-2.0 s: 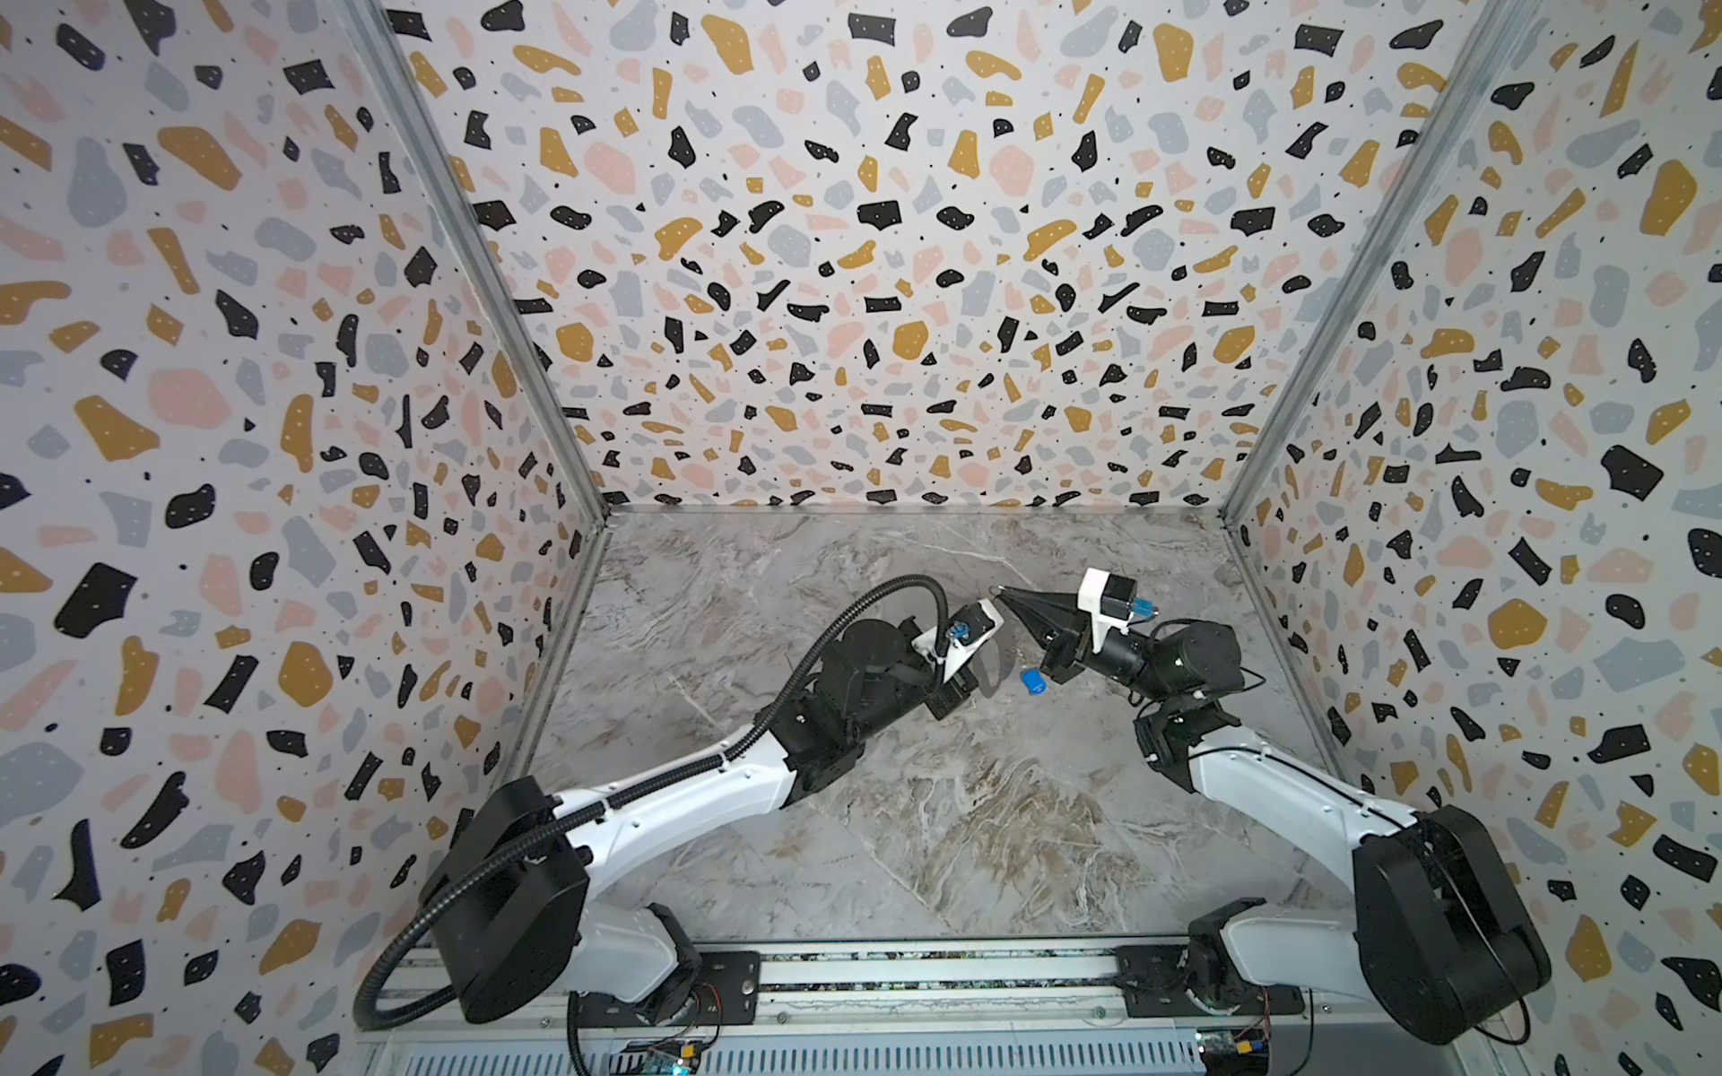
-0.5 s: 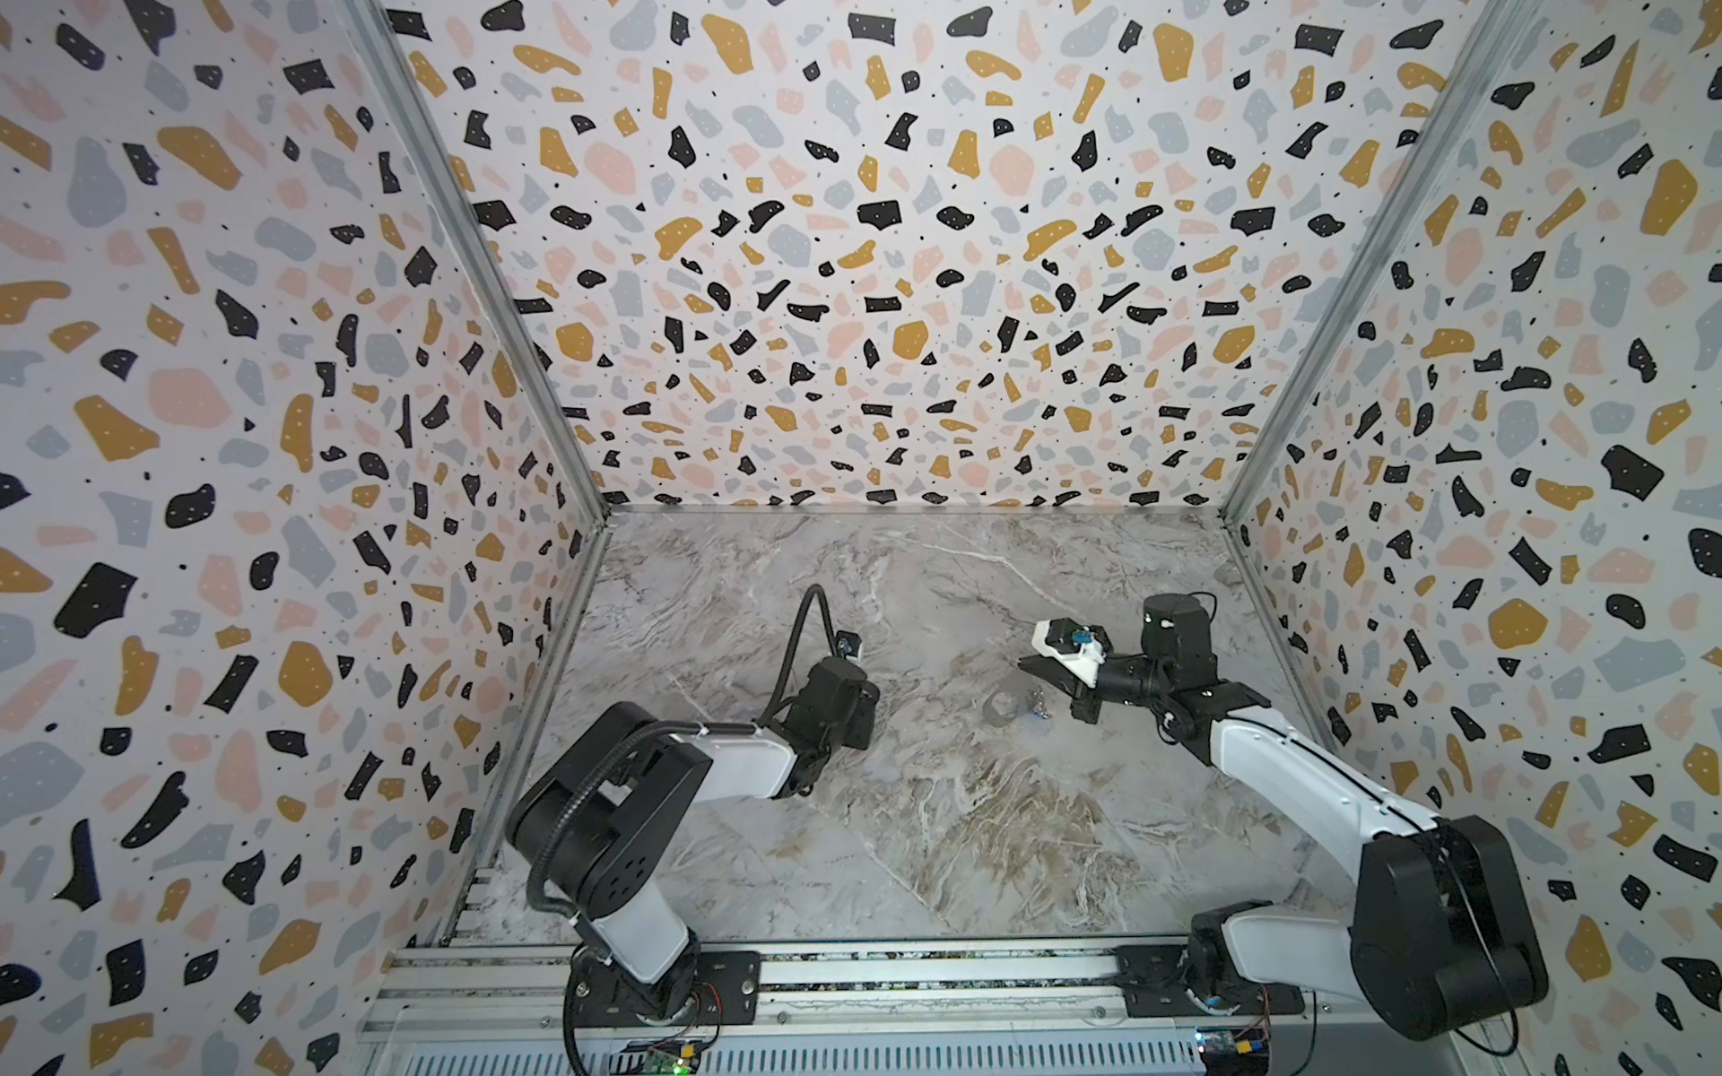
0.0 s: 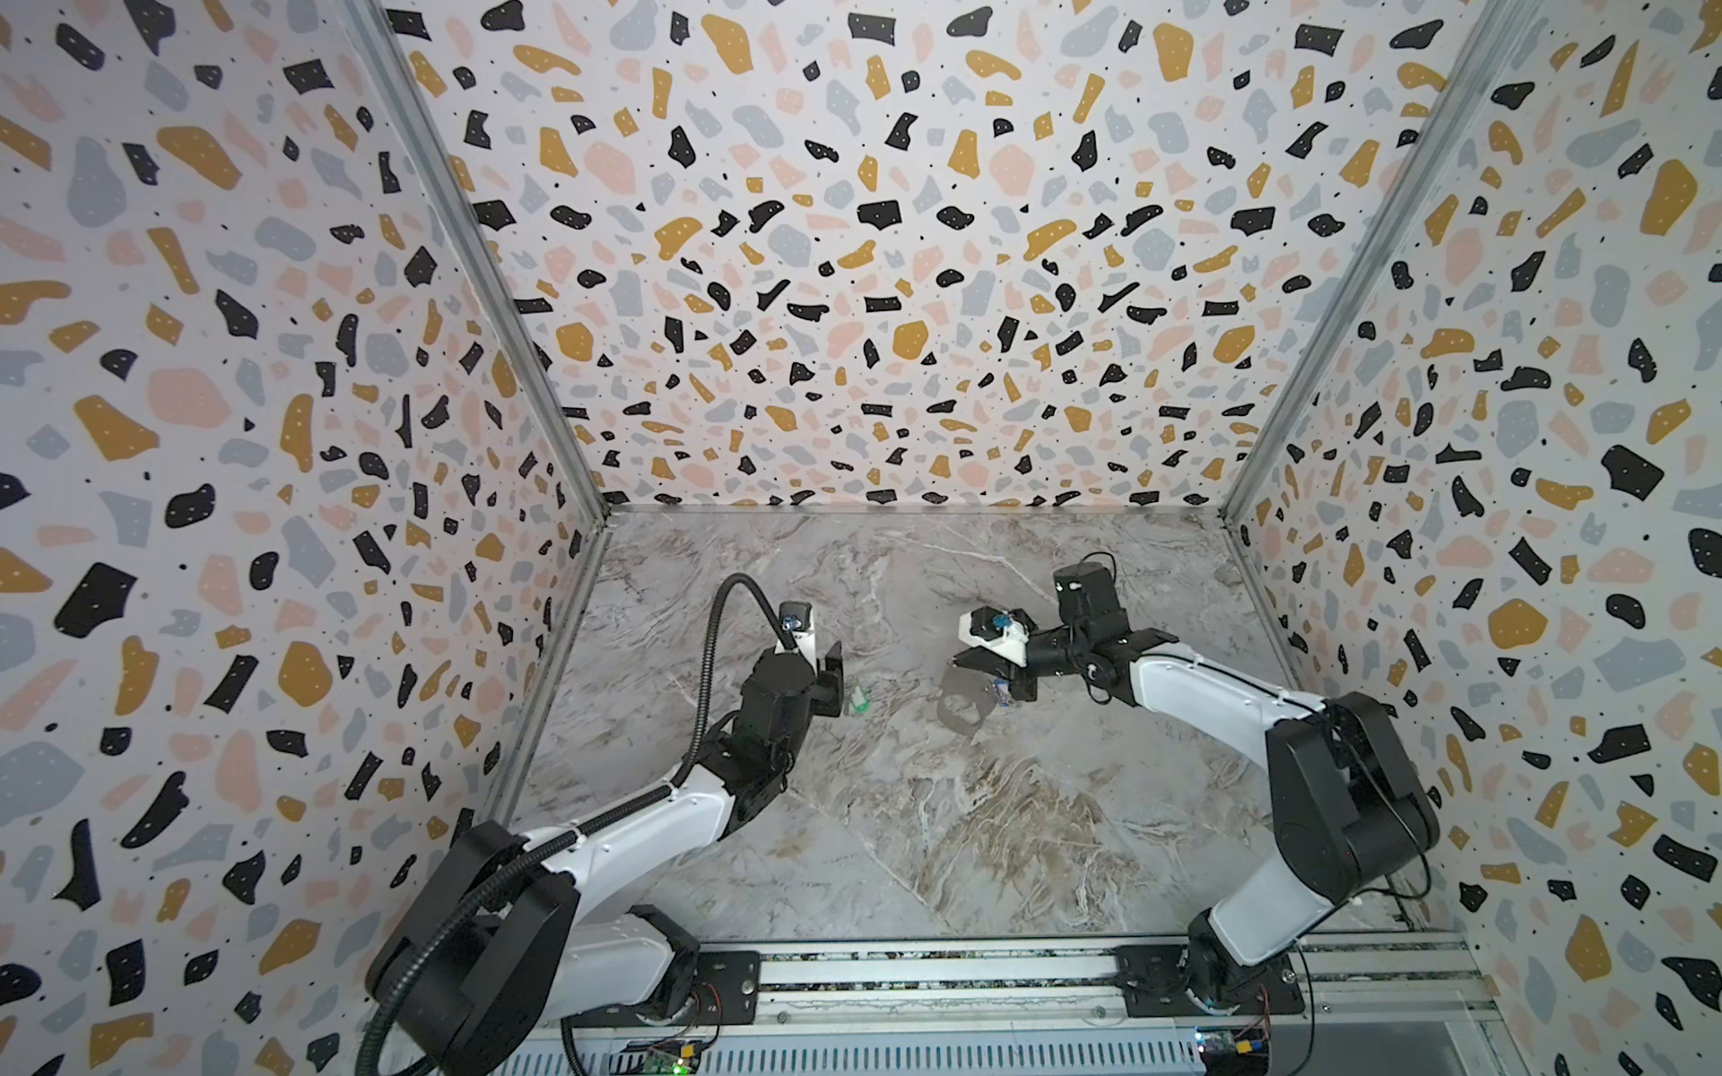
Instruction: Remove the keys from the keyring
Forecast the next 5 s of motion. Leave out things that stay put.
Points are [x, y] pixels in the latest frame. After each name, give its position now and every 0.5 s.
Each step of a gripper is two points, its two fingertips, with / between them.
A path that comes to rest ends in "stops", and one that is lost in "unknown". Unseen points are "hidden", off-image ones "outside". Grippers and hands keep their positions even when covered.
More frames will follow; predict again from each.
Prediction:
grey metal keyring plate: [969, 699] [946, 706] [940, 733] stops
robot's left gripper: [797, 642]/[835, 646] [800, 624]/[839, 633] [802, 614]/[841, 627] [835, 598]/[870, 617] [950, 645]/[972, 667] [960, 676]/[975, 694] [963, 681]/[976, 698] stops
robot's right gripper: [958, 657]/[958, 656] [910, 672]/[910, 672] [893, 723]/[892, 711] [926, 692]/[930, 662] [1002, 648]/[1017, 624] [1018, 679]/[1032, 657] [1022, 678]/[1035, 659] [1032, 675]/[1046, 655] stops

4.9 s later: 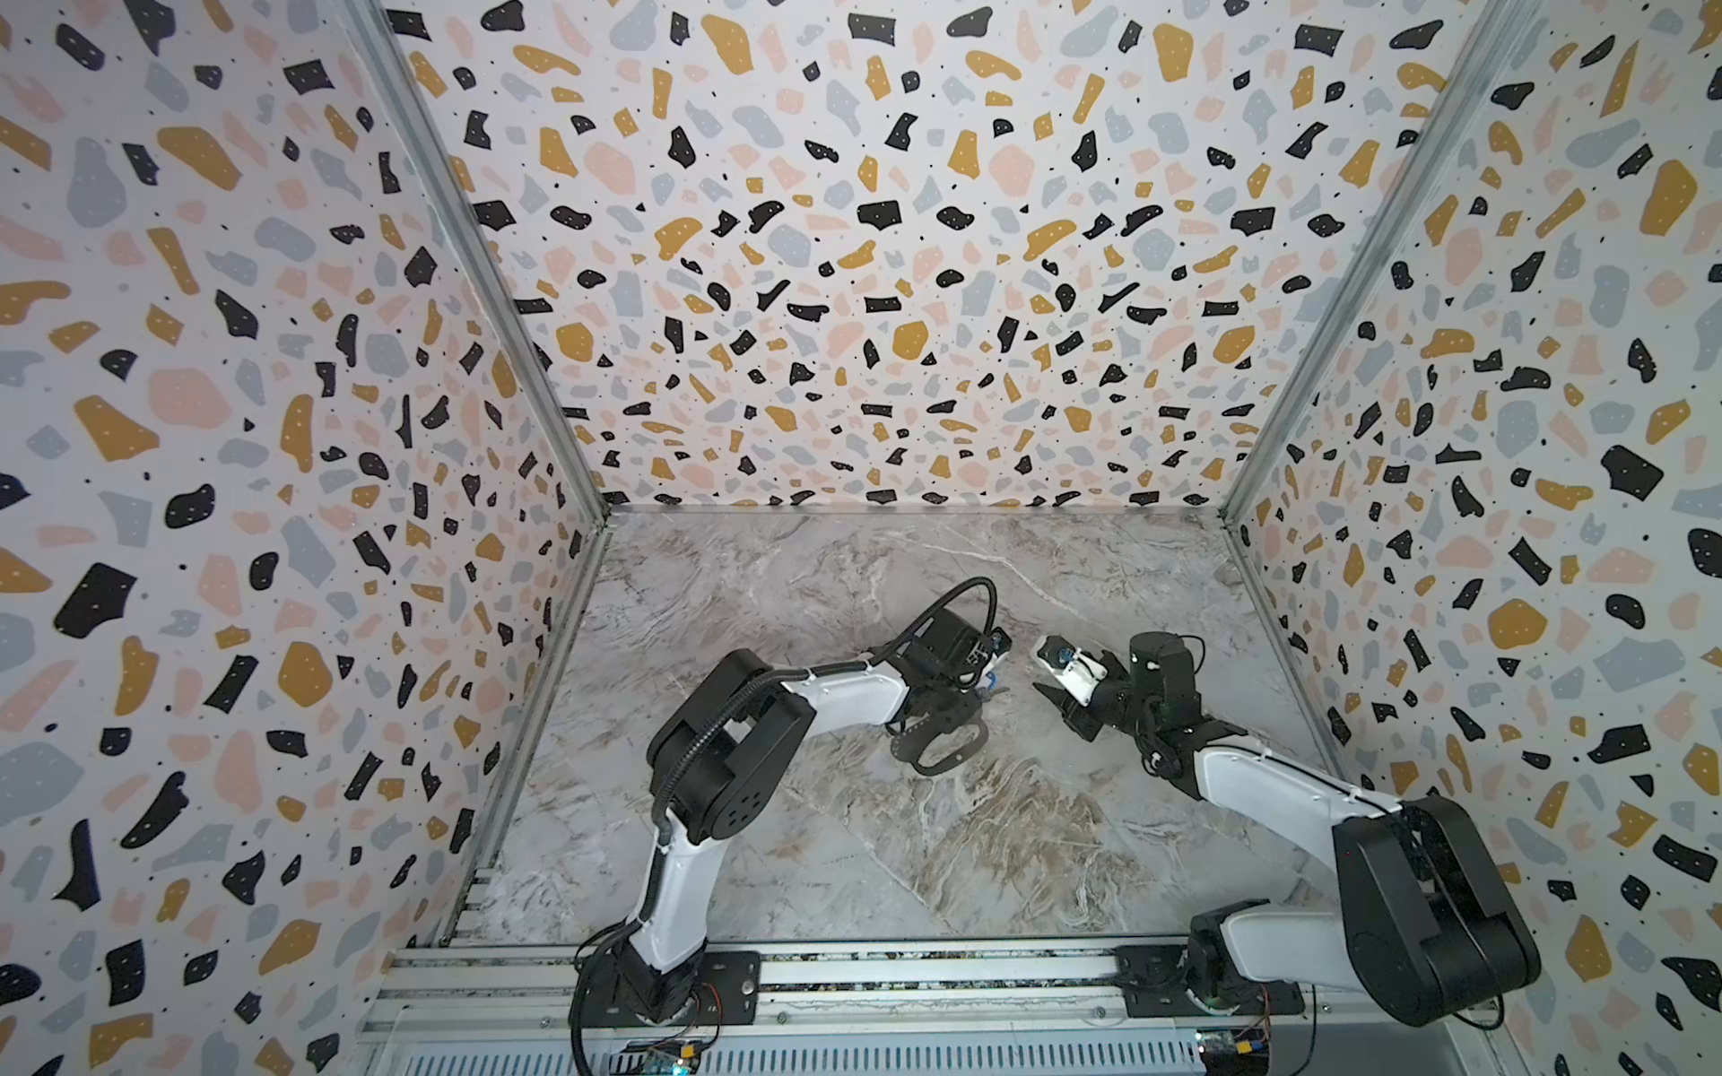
grey metal keyring plate: [942, 734] [942, 734] [954, 711] [968, 693] [977, 685] [983, 681] [989, 679] [994, 676] stops
robot's left gripper: [962, 692]/[966, 698] [965, 696]/[966, 697] [971, 689]/[972, 689] [988, 665]/[988, 666] [997, 662]/[998, 663] [1001, 654]/[1001, 655] [1003, 645]/[1003, 646] [1003, 646]/[1003, 647] [1002, 639]/[1003, 640] stops
robot's right gripper: [1035, 681]/[1050, 661] [1034, 681]/[1048, 662] [1035, 687]/[1049, 667] [1025, 688]/[1038, 662] [1011, 689]/[1023, 659] [1002, 683]/[1015, 650] [1004, 664]/[1020, 635] [1011, 652]/[1022, 635] [1019, 640]/[1020, 638] [1023, 639]/[1025, 637] [1023, 657]/[1037, 632]

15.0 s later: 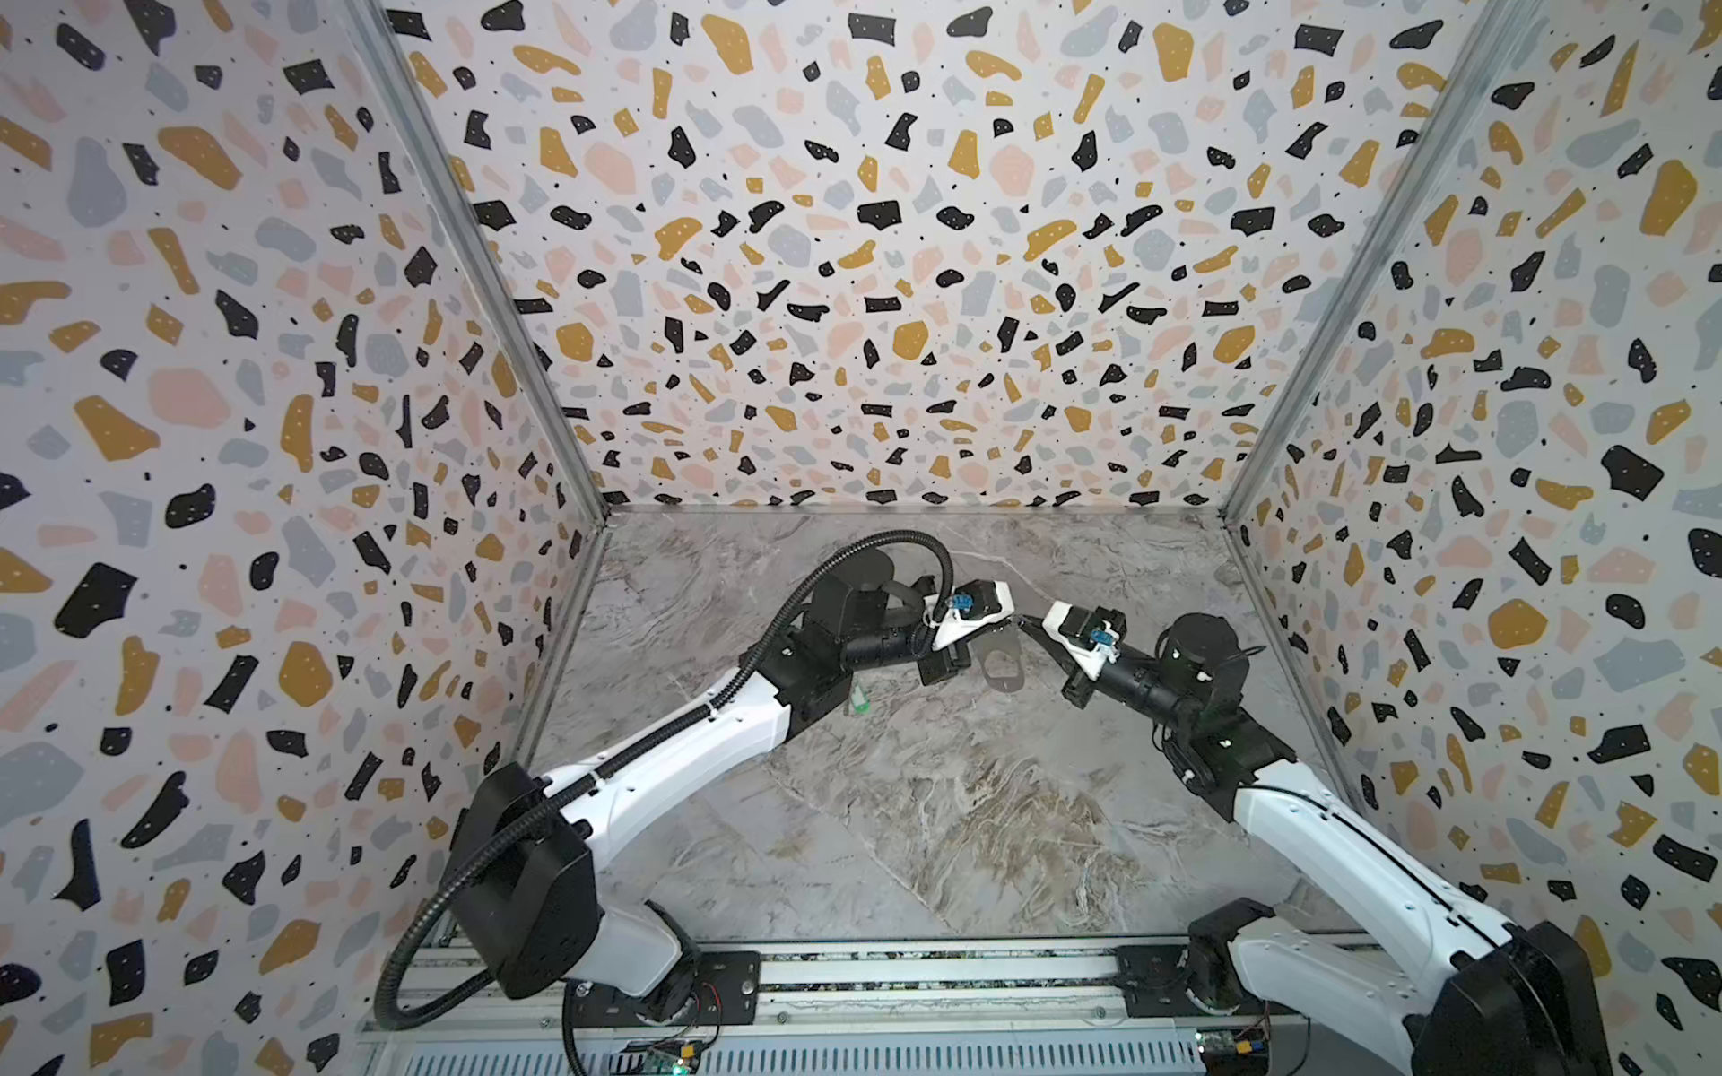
robot's right gripper: [1021, 621]/[1022, 619] [1028, 613]/[1029, 611] [1026, 615]/[1027, 613] [1026, 619]/[1027, 617] [1025, 617]/[1026, 615] [1028, 619]/[1038, 599] [1059, 628]/[1075, 597] [1060, 634]/[1070, 608] [1068, 633]/[1073, 617] [1054, 636]/[1058, 621] [1040, 633]/[1044, 618]

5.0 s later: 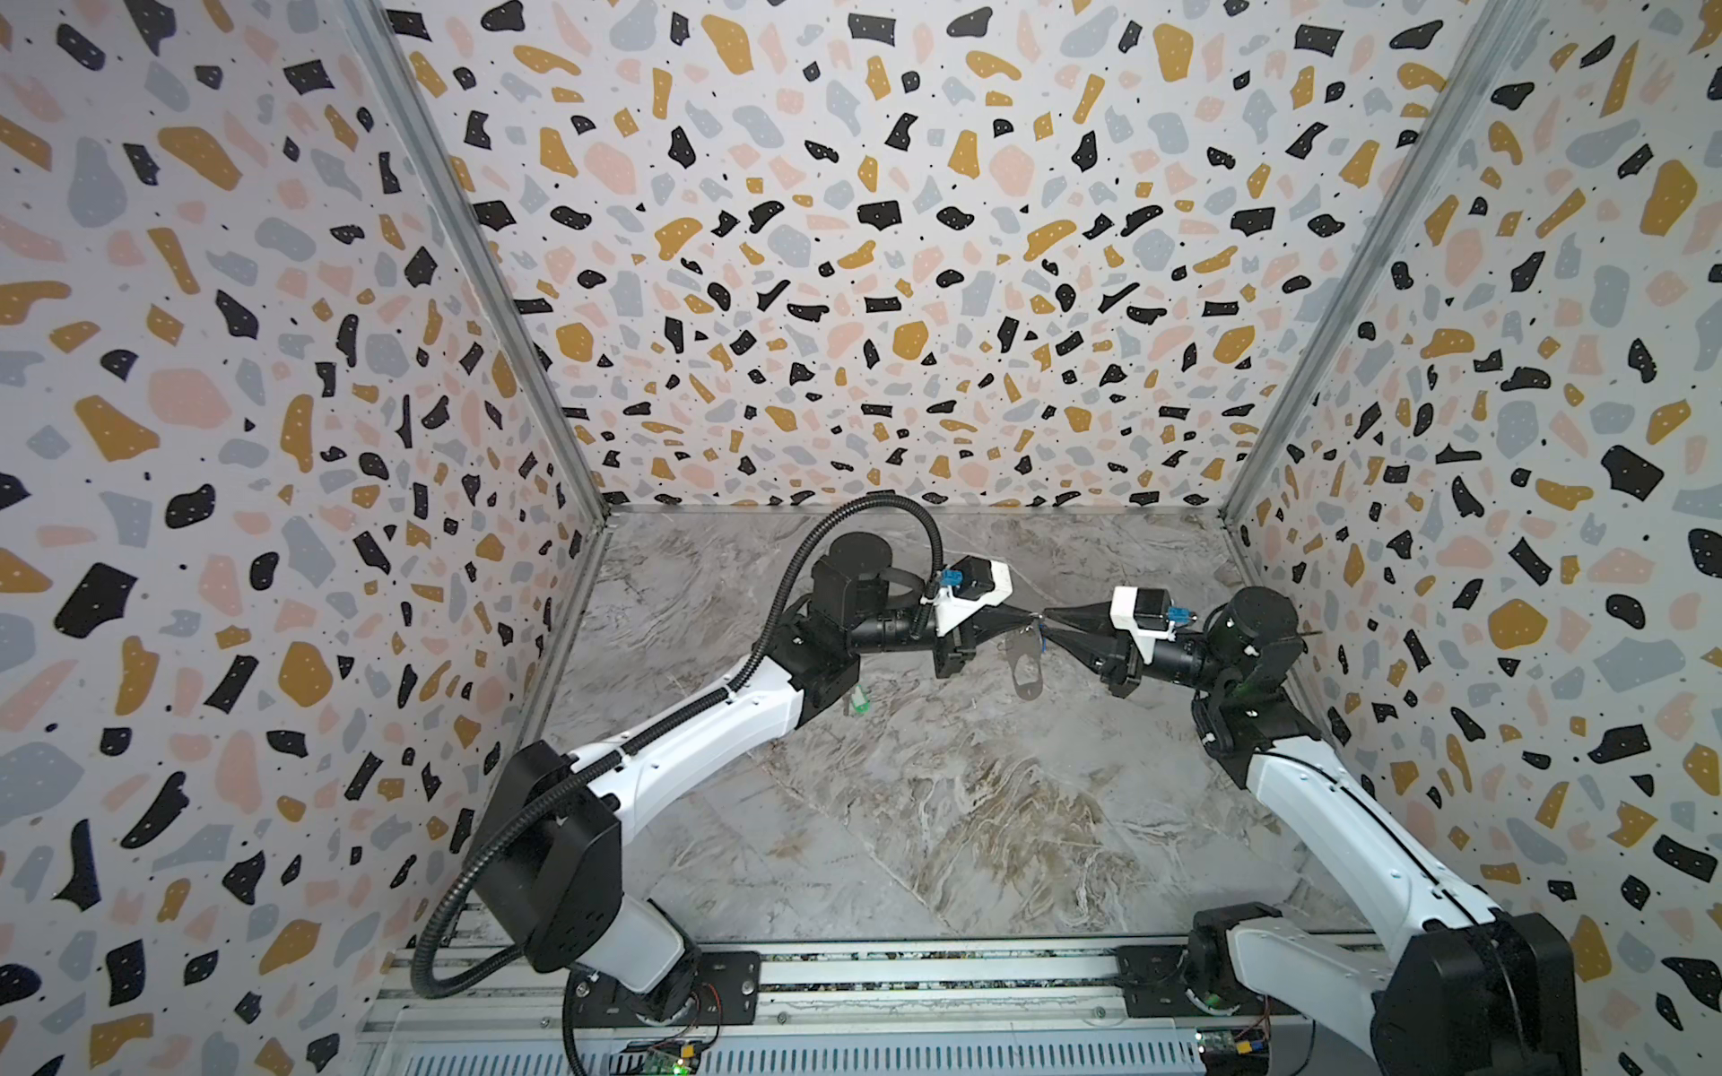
robot's right gripper: [1040, 633]/[1044, 618] [1039, 628]/[1040, 620] [1038, 626]/[1038, 626] [1031, 625]/[1031, 625] [1023, 635]/[1023, 635] [1021, 638]/[1021, 638] [1018, 640]/[1018, 639] [1014, 648]/[1014, 648] [1018, 643]/[1018, 641] [1045, 652]/[1058, 619] [1041, 631]/[1057, 598]

